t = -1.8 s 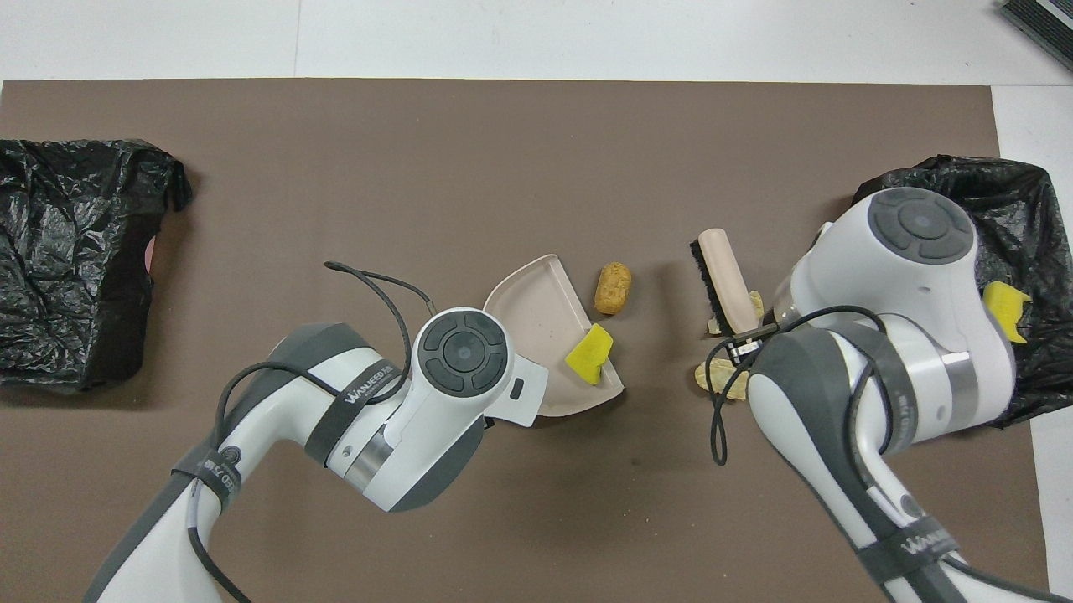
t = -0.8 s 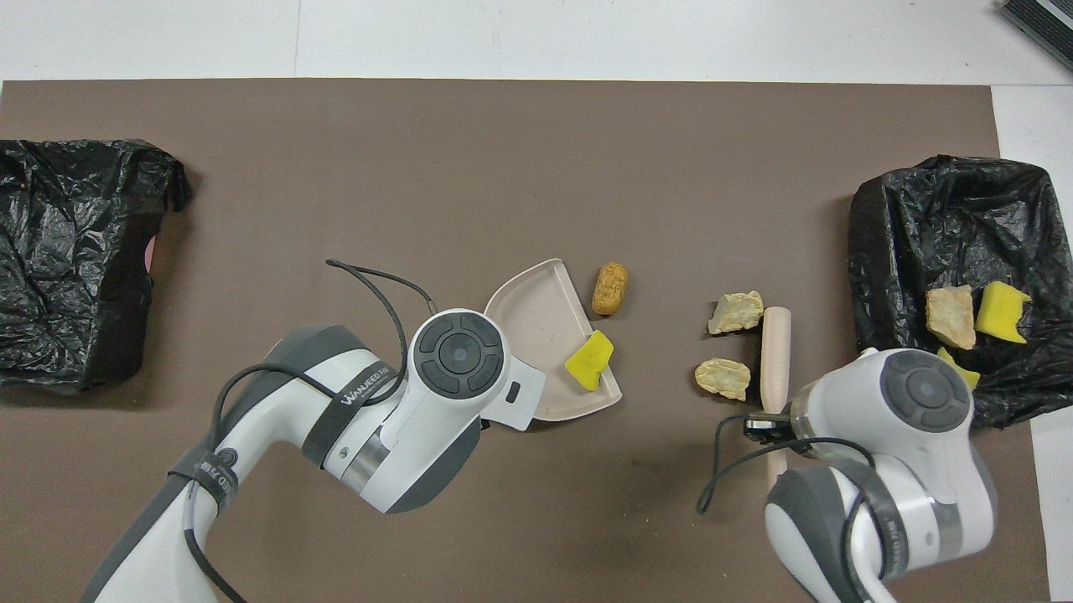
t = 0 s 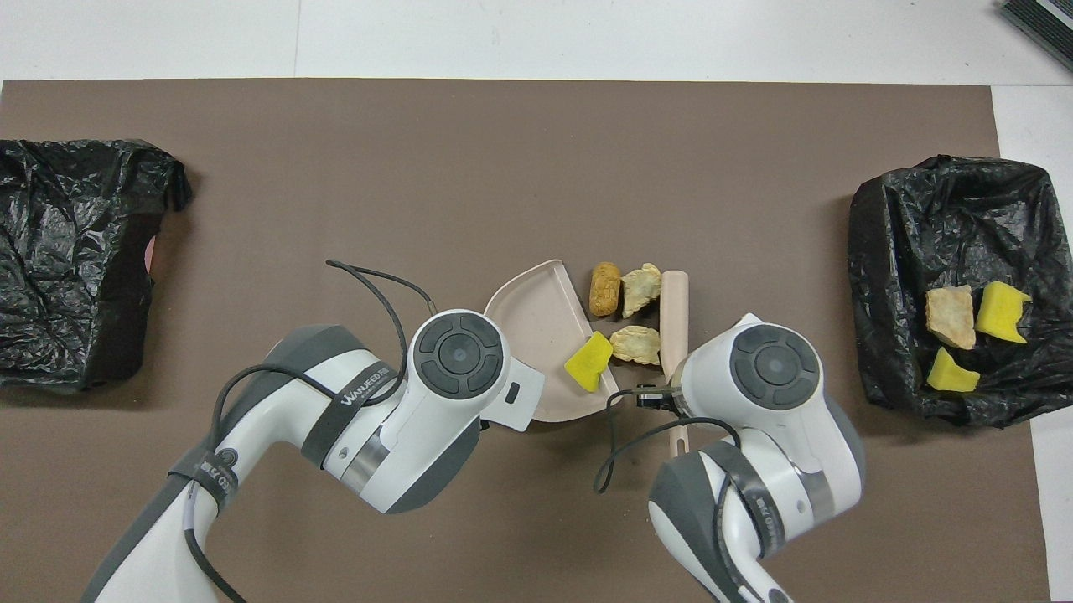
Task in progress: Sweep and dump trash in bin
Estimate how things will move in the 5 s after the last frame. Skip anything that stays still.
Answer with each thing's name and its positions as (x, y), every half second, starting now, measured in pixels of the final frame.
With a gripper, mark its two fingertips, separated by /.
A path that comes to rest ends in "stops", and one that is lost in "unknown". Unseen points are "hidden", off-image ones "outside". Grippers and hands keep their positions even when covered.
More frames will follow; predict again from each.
beige dustpan: (538, 343) (538, 343) (537, 346) (522, 349) (472, 329) (355, 288) (177, 259) (38, 247) (1, 258) hidden hidden
beige hand brush: (676, 372) (603, 381) (605, 376) (640, 378) (631, 419) (580, 478) (542, 491) (536, 469) (549, 455) stops
yellow sponge piece: (588, 358) (551, 390) (551, 395) (533, 396) (481, 376) (361, 340) (188, 313) (45, 304) hidden hidden hidden
brown oval nugget: (605, 288) (521, 315) (505, 329) (497, 329) (450, 305) (325, 264) (146, 232) hidden hidden hidden (15, 262)
pale bread piece: (640, 288) (550, 296) (531, 307) (527, 307) (486, 284) (366, 241) (194, 209) (50, 196) (5, 204) (44, 217) (75, 225)
pale bread piece: (635, 345) (548, 359) (544, 352) (535, 355) (490, 335) (370, 296) (199, 268) (52, 260) (1, 274) (36, 269) (78, 264)
robot's left gripper: (463, 393)/(455, 372) (462, 393)/(454, 373) (460, 392)/(453, 372) (448, 385)/(443, 363) (403, 355)/(401, 333) (252, 319)/(248, 295) (50, 290)/(47, 264) outside outside outside outside
robot's right gripper: (684, 402)/(667, 402) (618, 413)/(603, 419) (629, 414)/(614, 421) (686, 403)/(669, 411) (656, 461)/(637, 467) (590, 517)/(572, 521) (550, 533)/(532, 536) (543, 488)/(526, 489) (591, 460)/(529, 464) (680, 394)/(603, 407) (854, 302)/(776, 328)

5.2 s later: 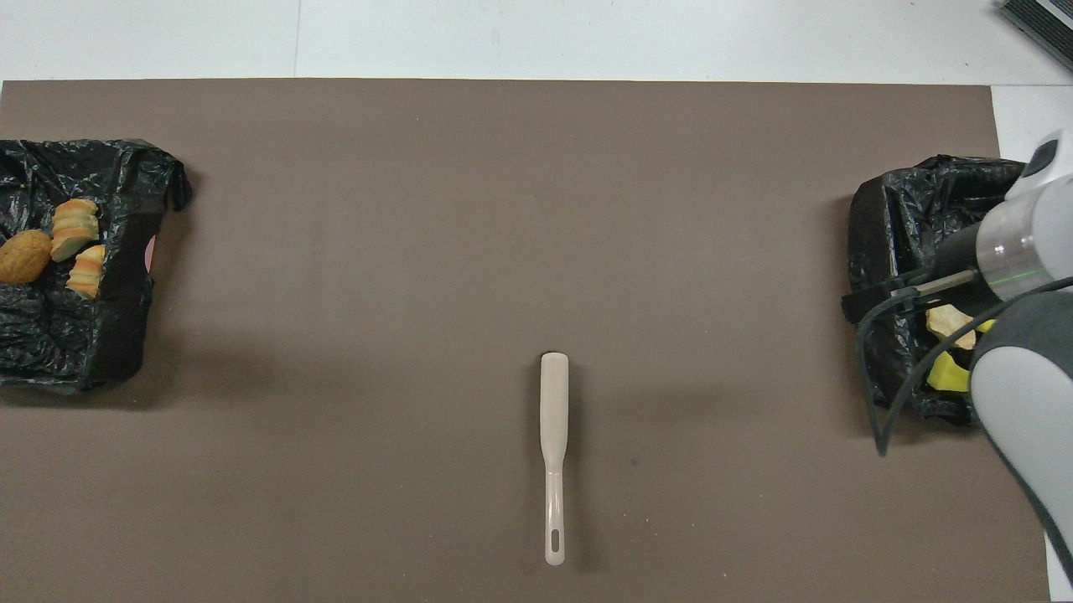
beige dustpan: hidden (4, 229) (29, 215) (5, 257) hidden hidden (27, 241) (136, 196) (299, 190) (428, 196) (483, 192)
yellow sponge piece: hidden (54, 281) (126, 244) (53, 247) (14, 277) (3, 299) stops
robot's left gripper: outside outside outside outside outside outside outside (25, 244)/(14, 220) (247, 259)/(227, 245) (408, 273)/(387, 266) (495, 272)/(473, 271)
robot's right gripper: (929, 288)/(848, 309) (1068, 289)/(985, 306) (1056, 301)/(966, 298) stops

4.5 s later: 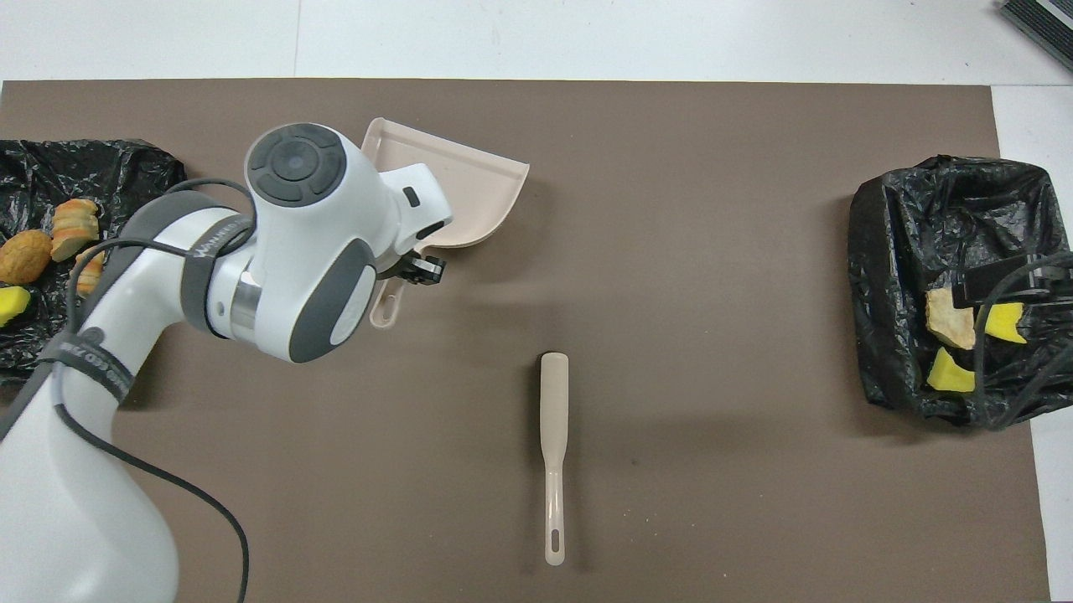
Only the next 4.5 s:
beige dustpan: (434, 196) (485, 192) (537, 188) stops
robot's left gripper: (415, 274)/(394, 268) (500, 272)/(478, 271) (551, 252)/(531, 253) (561, 244)/(523, 246) (472, 244)/(404, 246) (272, 262)/(195, 250) (121, 245)/(24, 233) (69, 254)/outside (73, 275)/outside (70, 296)/outside

